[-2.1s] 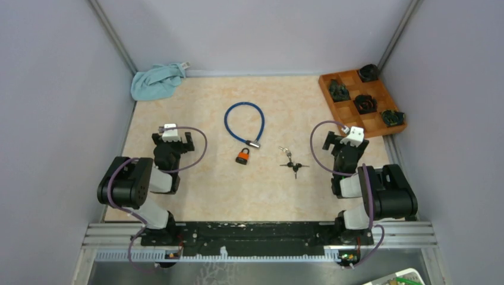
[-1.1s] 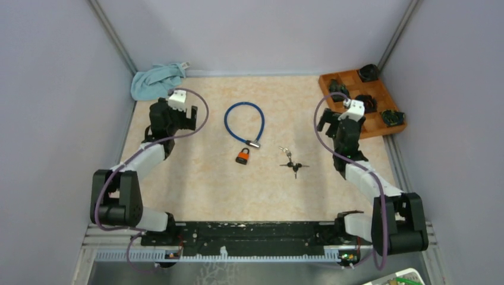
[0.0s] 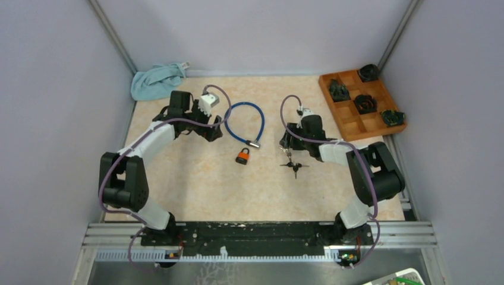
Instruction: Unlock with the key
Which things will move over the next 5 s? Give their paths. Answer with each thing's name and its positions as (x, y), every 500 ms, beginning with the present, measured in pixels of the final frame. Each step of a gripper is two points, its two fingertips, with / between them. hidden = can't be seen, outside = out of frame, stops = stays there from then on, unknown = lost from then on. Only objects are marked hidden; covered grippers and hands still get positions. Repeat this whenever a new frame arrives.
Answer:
small silver keys on a ring: (286, 152) (286, 152) (286, 152) (283, 152) (278, 153) (276, 157) hidden hidden hidden hidden hidden
robot's left gripper: (207, 123)/(221, 134) (212, 126)/(225, 138) (213, 126)/(226, 139) (213, 126)/(226, 139) (215, 123)/(227, 137) (219, 122)/(229, 139) (217, 126)/(227, 142) (216, 126)/(227, 142) (216, 126)/(226, 142) (215, 127)/(226, 143) (223, 130)/(232, 144)
robot's right gripper: (280, 143)/(289, 143) (282, 147)/(287, 147) (285, 149)/(290, 149) (286, 149)/(286, 149) (275, 145)/(275, 145) (270, 137)/(279, 135) (273, 156)/(280, 155) (273, 158)/(277, 158) (272, 153)/(275, 153) (276, 155)/(276, 155) (268, 131)/(268, 131)

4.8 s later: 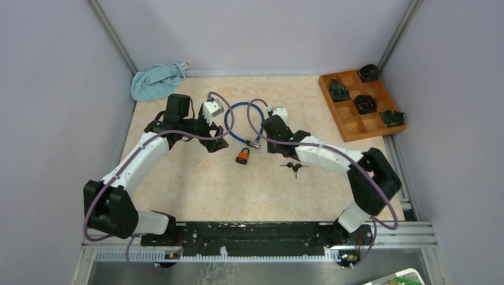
small silver keys on a ring: hidden (255, 131) (243, 137) (237, 139) (234, 144) (231, 148) (230, 154) (229, 157) (229, 158) (231, 158) (234, 148)
robot's left gripper: (218, 129)/(228, 145) (232, 131)/(239, 141) (238, 141)/(239, 150) (238, 140)/(238, 151) (235, 148)/(235, 148) (228, 152)/(228, 152) (228, 160)/(228, 160) (228, 162)/(228, 162) (227, 164)/(227, 164) (228, 150)/(228, 160) (230, 147)/(230, 153)
robot's right gripper: (272, 145)/(272, 145) (258, 127)/(259, 127) (241, 133)/(241, 133) (235, 137)/(235, 137) (235, 137)/(235, 137) (236, 138)/(247, 135) (232, 147)/(236, 141) (228, 156)/(230, 152) (226, 156)/(226, 156) (231, 156)/(231, 156) (237, 141)/(237, 141)

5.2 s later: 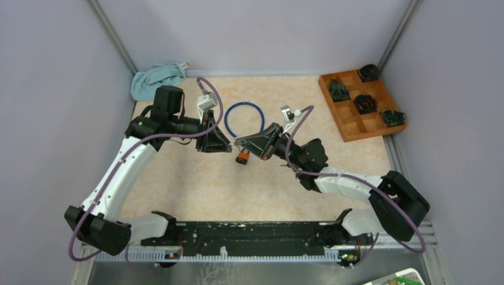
small silver keys on a ring: (235, 145) (235, 146) (232, 149) (231, 153) (230, 156) (232, 158) (250, 156) (280, 144) (291, 143) stops
robot's left gripper: (232, 145)/(232, 149) (232, 147)/(232, 147) (227, 152)/(227, 152) (226, 155)/(226, 155) (226, 156)/(226, 156) (225, 146)/(226, 160) (222, 128)/(227, 147) (240, 122)/(240, 139) (251, 133)/(249, 143) (255, 141)/(251, 150) (255, 143)/(255, 143)
robot's right gripper: (236, 140)/(236, 140) (234, 142)/(234, 141) (235, 144)/(238, 133) (232, 153)/(232, 147) (227, 153)/(227, 151) (229, 151)/(229, 151) (249, 146)/(249, 146) (286, 136)/(287, 136) (293, 137)/(293, 137) stops

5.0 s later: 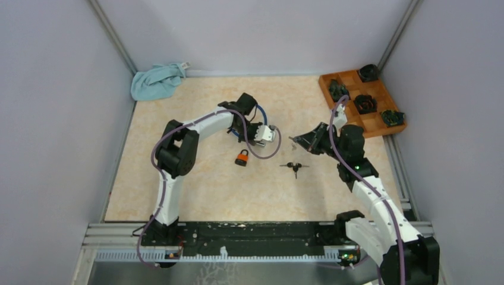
blue cable lock: (247, 124) (241, 113) (238, 107) (237, 105) (237, 106) (240, 107) (242, 113) (232, 131) (216, 142) (224, 161) (232, 169)
small silver keys on a ring: (293, 142) (288, 142) (284, 142) (278, 144) (275, 145) (274, 144) (274, 144) (276, 142) (276, 141) (275, 139) (277, 137)
robot's left gripper: (255, 143)/(255, 143) (245, 121)/(245, 124) (243, 136)/(243, 140) (243, 136)/(243, 139) (241, 137)/(242, 141) (240, 140)/(240, 144) (242, 140)/(242, 144) (237, 146)/(237, 150) (219, 157)/(218, 161) (225, 162)/(222, 167) (218, 158)/(210, 178)
robot's right gripper: (295, 138)/(296, 138) (291, 135)/(291, 135) (288, 137)/(288, 136) (282, 139)/(282, 139) (277, 138)/(277, 138) (276, 137)/(276, 137) (276, 137)/(276, 137) (278, 136)/(278, 136) (278, 136)/(278, 136) (276, 133)/(276, 133) (278, 132)/(278, 132)

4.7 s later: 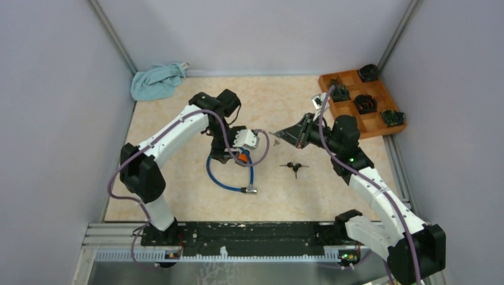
blue cable lock: (232, 170) (232, 169) (232, 168) (230, 166) (228, 166) (229, 171) (236, 174) (244, 163) (245, 155) (245, 154) (242, 150)
small silver keys on a ring: (275, 138) (279, 136) (281, 135) (281, 133) (250, 144) (228, 162) (238, 163) (264, 137) (277, 132) (288, 132) (289, 133)
orange and black padlock: (242, 158) (242, 158) (242, 158) (240, 158) (238, 158) (237, 158) hidden (244, 142) hidden (245, 136) (245, 136)
robot's left gripper: (229, 147)/(224, 163) (226, 166)/(219, 185) (227, 184)/(222, 194) (222, 179)/(222, 179) (214, 184)/(214, 184) (218, 170)/(218, 170) (223, 143)/(223, 143) (229, 122)/(230, 127) (231, 153)/(229, 158) (228, 158)/(222, 163) (229, 159)/(229, 159)
robot's right gripper: (276, 132)/(277, 132) (282, 130)/(282, 130) (282, 128)/(283, 128) (283, 129)/(283, 129) (247, 134)/(247, 134) (224, 161)/(224, 161) (224, 169)/(225, 169) (268, 123)/(268, 123) (280, 125)/(280, 125) (289, 126)/(290, 126) (291, 125)/(291, 125)

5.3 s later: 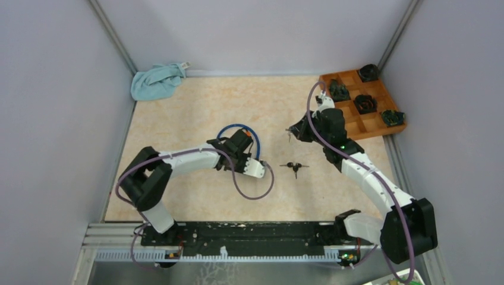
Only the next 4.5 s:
small silver keys on a ring: (289, 134) (294, 132) (298, 132) (298, 134) (300, 135) (297, 133) (293, 130) (285, 129) (274, 132) (269, 135)
robot's left gripper: (235, 163)/(235, 163) (252, 151)/(244, 170) (265, 138)/(251, 153) (270, 141)/(255, 151) (265, 150)/(261, 153) (261, 151)/(261, 151) (252, 124)/(252, 124) (243, 126)/(243, 126) (235, 129)/(235, 129) (235, 129)/(235, 129)
robot's right gripper: (291, 128)/(291, 128) (297, 125)/(297, 125) (300, 127)/(301, 127) (301, 128)/(301, 128) (303, 129)/(303, 129) (304, 129)/(304, 129) (298, 124)/(299, 124) (288, 122)/(288, 122) (275, 124)/(275, 124) (270, 128)/(270, 128)

